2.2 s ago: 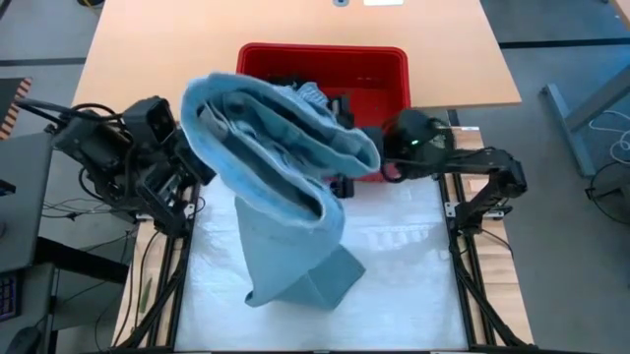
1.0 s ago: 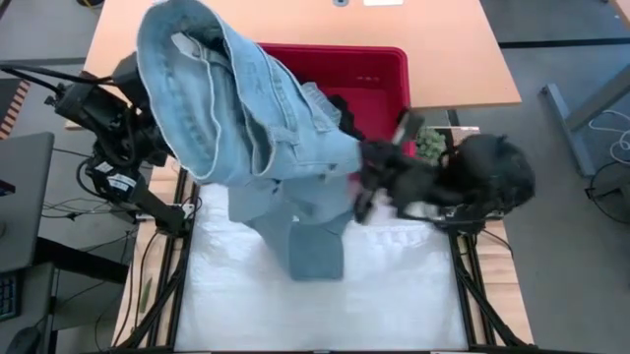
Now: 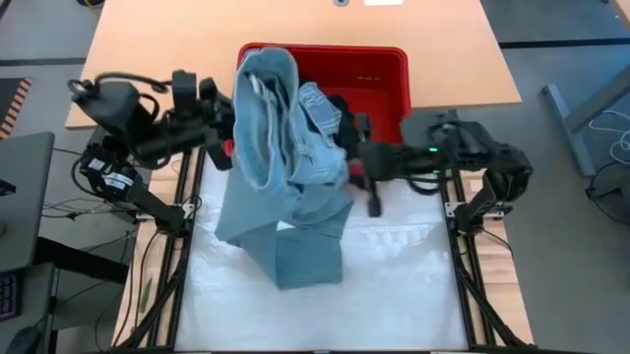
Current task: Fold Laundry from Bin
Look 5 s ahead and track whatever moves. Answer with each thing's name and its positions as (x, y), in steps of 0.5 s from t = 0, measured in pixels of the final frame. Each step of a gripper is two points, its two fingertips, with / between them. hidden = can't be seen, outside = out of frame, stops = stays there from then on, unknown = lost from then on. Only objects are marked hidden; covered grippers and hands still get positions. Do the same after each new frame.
light blue jeans: (282, 181) (287, 195) (297, 211) (299, 204) (298, 198) (293, 192) (291, 143) (288, 128) (290, 135) (292, 142) (294, 149)
robot's left gripper: (266, 100)/(266, 100) (269, 127)/(269, 128) (291, 163)/(292, 164) (269, 155)/(269, 157) (247, 126)/(247, 127) (262, 118)/(262, 119) (249, 35)/(250, 36) (262, 13)/(264, 13) (288, 43)/(289, 43) (292, 61)/(292, 61) (245, 102)/(245, 102)
robot's right gripper: (328, 179)/(327, 169) (369, 156)/(366, 125) (341, 118)/(340, 93) (290, 152)/(284, 137) (264, 136)/(261, 119) (265, 134)/(261, 119) (258, 106)/(258, 106) (258, 83)/(258, 83) (261, 90)/(261, 90) (280, 92)/(280, 92) (366, 67)/(366, 67)

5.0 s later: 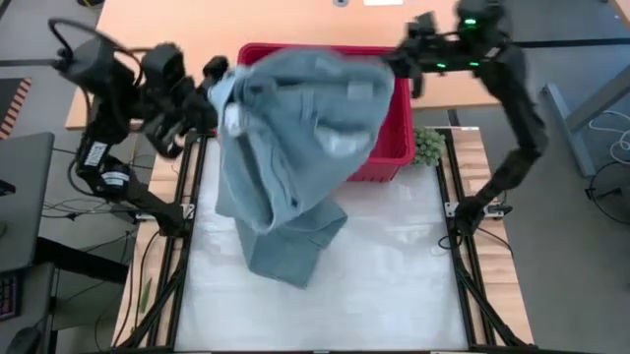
light blue jeans: (294, 149) (292, 167) (289, 182) (289, 185) (288, 188) (288, 189) (288, 188) (287, 187) (285, 187) (289, 191) (302, 199)
robot's left gripper: (245, 102)/(245, 102) (251, 89)/(251, 89) (280, 113)/(280, 113) (281, 116)/(281, 116) (287, 120)/(287, 120) (287, 120)/(287, 120) (287, 121)/(287, 121) (286, 117)/(286, 117) (285, 108)/(285, 108) (288, 109)/(289, 110) (299, 129)/(307, 141)
robot's right gripper: (366, 67)/(366, 67) (418, 143)/(417, 143) (370, 128)/(370, 123) (349, 148)/(353, 114) (349, 149)/(357, 114) (348, 147)/(356, 116) (350, 143)/(358, 119) (350, 151)/(355, 126) (343, 162)/(348, 136) (347, 147)/(350, 136) (367, 158)/(367, 158)

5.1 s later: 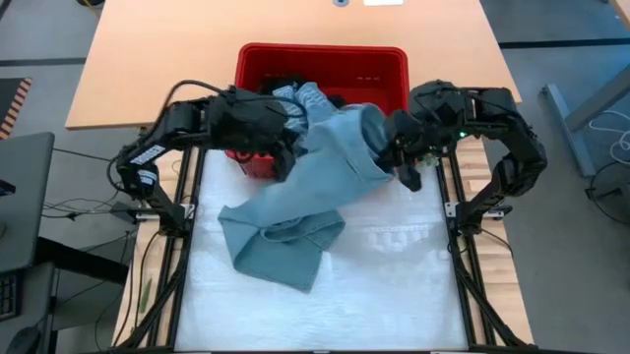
light blue jeans: (304, 201) (318, 221) (317, 228) (311, 225) (307, 222) (308, 221) (308, 221) (309, 221) (312, 222) (312, 221) (332, 234)
robot's left gripper: (300, 138)/(308, 152) (329, 213)/(334, 231) (343, 219)/(347, 237) (342, 234)/(352, 249) (341, 240)/(352, 254) (349, 239)/(359, 254) (339, 214)/(351, 226) (346, 223)/(357, 236) (345, 223)/(355, 235) (347, 214)/(353, 219) (363, 220)/(363, 220)
robot's right gripper: (373, 167)/(373, 166) (400, 206)/(400, 205) (376, 202)/(376, 202) (362, 200)/(362, 199) (369, 183)/(369, 182) (379, 177)/(379, 176) (381, 180)/(381, 179) (381, 176)/(381, 176) (380, 173)/(380, 172) (380, 170)/(380, 170) (391, 176)/(387, 171)

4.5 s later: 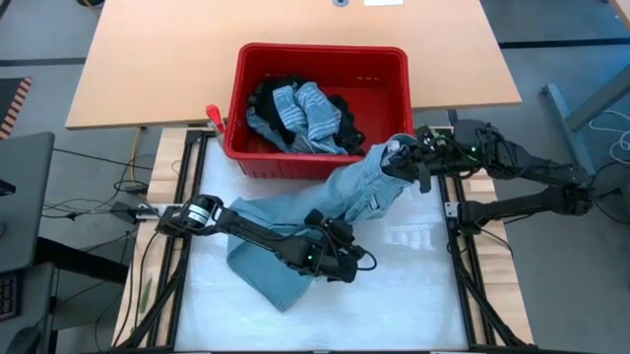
light blue jeans: (312, 221) (332, 234) (360, 236) (351, 233) (333, 174) (313, 180) (305, 176) (297, 166) (288, 163) (279, 188) (277, 197)
robot's left gripper: (347, 214)/(353, 219) (363, 220)/(363, 220) (370, 210)/(370, 210) (357, 161)/(357, 161) (308, 110)/(308, 110) (290, 107)/(290, 107) (277, 112)/(277, 112) (254, 97)/(254, 97) (248, 101)/(248, 101) (243, 104)/(244, 104) (237, 116)/(237, 116)
robot's right gripper: (380, 170)/(380, 170) (391, 176)/(387, 171) (498, 125)/(481, 103) (461, 164)/(448, 147) (409, 180)/(401, 166) (396, 197)/(377, 182) (355, 142)/(342, 127) (369, 55)/(353, 34) (319, 79)/(313, 67) (344, 101)/(345, 92) (314, 137)/(314, 130)

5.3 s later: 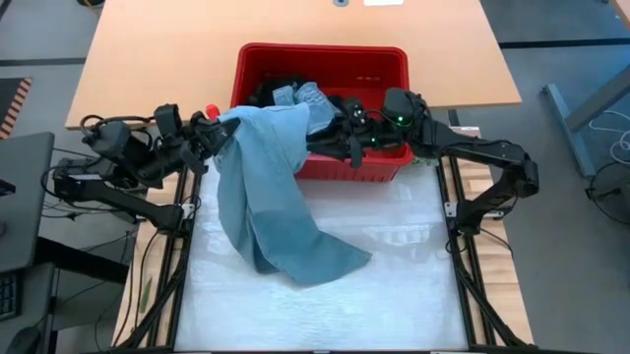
light blue jeans: (277, 199) (278, 199) (279, 201) (338, 193) (372, 247) (375, 252) (374, 252) (372, 251) (366, 248) (349, 242) (333, 242)
robot's left gripper: (238, 116)/(238, 116) (241, 116)/(241, 116) (243, 121)/(243, 121) (235, 134)/(232, 145) (292, 183)/(295, 198) (332, 213)/(331, 229) (339, 211)/(339, 226) (318, 234)/(317, 241) (272, 244)/(272, 245) (258, 218)/(258, 218) (232, 193)/(232, 193)
robot's right gripper: (308, 146)/(306, 139) (305, 149)/(304, 141) (299, 150)/(298, 149) (350, 141)/(350, 141) (356, 192)/(356, 192) (349, 203)/(348, 202) (349, 203)/(349, 203) (349, 199)/(349, 198) (352, 184)/(352, 184) (368, 175)/(368, 175) (381, 239)/(378, 231)

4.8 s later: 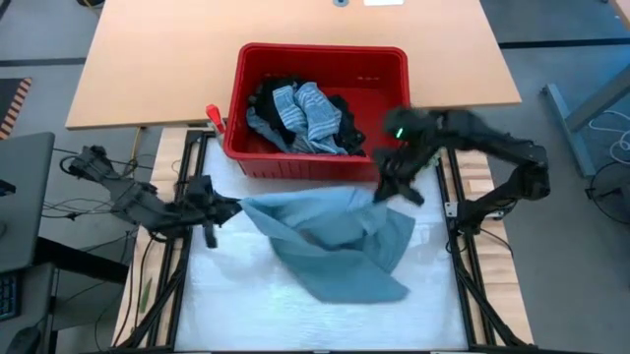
light blue jeans: (339, 239) (324, 248) (309, 256) (308, 264) (311, 271) (310, 277) (312, 281) stops
robot's left gripper: (248, 202)/(248, 203) (242, 246)/(242, 246) (240, 303)/(240, 303) (229, 324)/(229, 324) (232, 324)/(233, 325) (227, 309)/(228, 308) (212, 316)/(215, 319) (216, 278)/(219, 282) (229, 237)/(233, 242) (217, 208)/(222, 215) (221, 235)/(223, 243)
robot's right gripper: (374, 204)/(373, 202) (384, 258)/(382, 242) (386, 246)/(391, 232) (428, 316)/(432, 303) (378, 249)/(377, 235) (348, 242)/(349, 226) (381, 266)/(381, 249) (378, 260)/(380, 244) stops

